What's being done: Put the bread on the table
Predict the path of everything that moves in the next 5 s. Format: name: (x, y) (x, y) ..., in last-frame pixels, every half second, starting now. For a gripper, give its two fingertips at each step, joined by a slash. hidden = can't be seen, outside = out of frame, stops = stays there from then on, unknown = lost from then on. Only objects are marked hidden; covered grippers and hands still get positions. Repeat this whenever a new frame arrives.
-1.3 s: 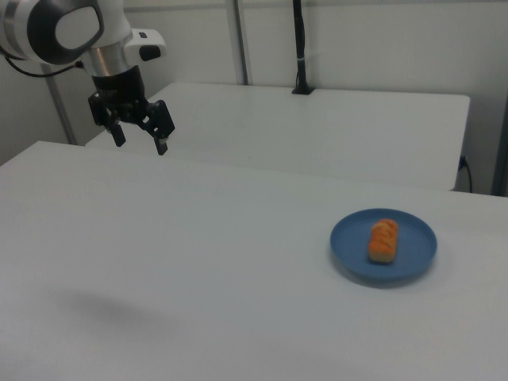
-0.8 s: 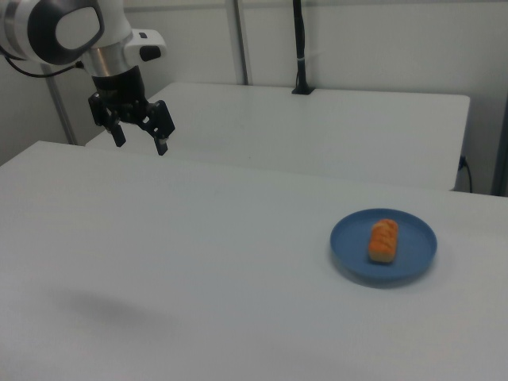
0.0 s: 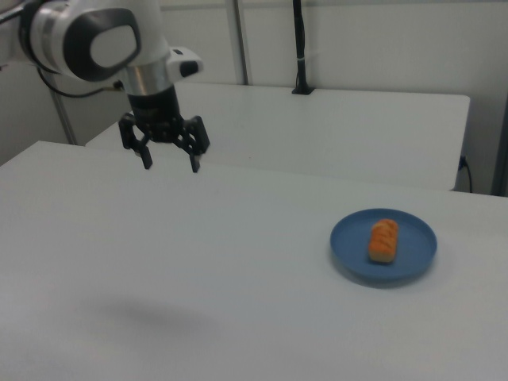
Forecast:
small bread loaf: (383, 240) (383, 240) (383, 240) (383, 241) (385, 241) (386, 241) (357, 217) (329, 193) (300, 177) (268, 193) (236, 208)
gripper: (196, 169)/(152, 167) (266, 196)/(223, 194) (348, 205)/(307, 201) (388, 219)/(350, 212) (400, 235)/(366, 226) (397, 240)/(382, 236) (389, 233)/(385, 232) (362, 183)/(359, 182) (293, 175)/(290, 174) (245, 205)/(242, 205) (236, 212)/(234, 211)

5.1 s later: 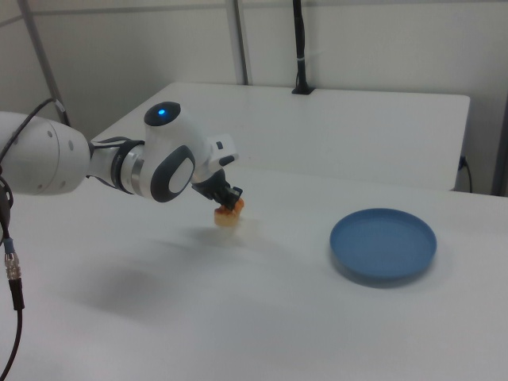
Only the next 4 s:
small bread loaf: (229, 211) (215, 212) (210, 213) stops
gripper: (233, 210)/(231, 209) (216, 206)/(213, 205) (217, 212)/(210, 210) (224, 213)/(200, 206) (206, 188)/(178, 181) (143, 169)/(113, 157) (115, 162)/(85, 149) (139, 157)/(105, 147) (149, 155)/(112, 150)

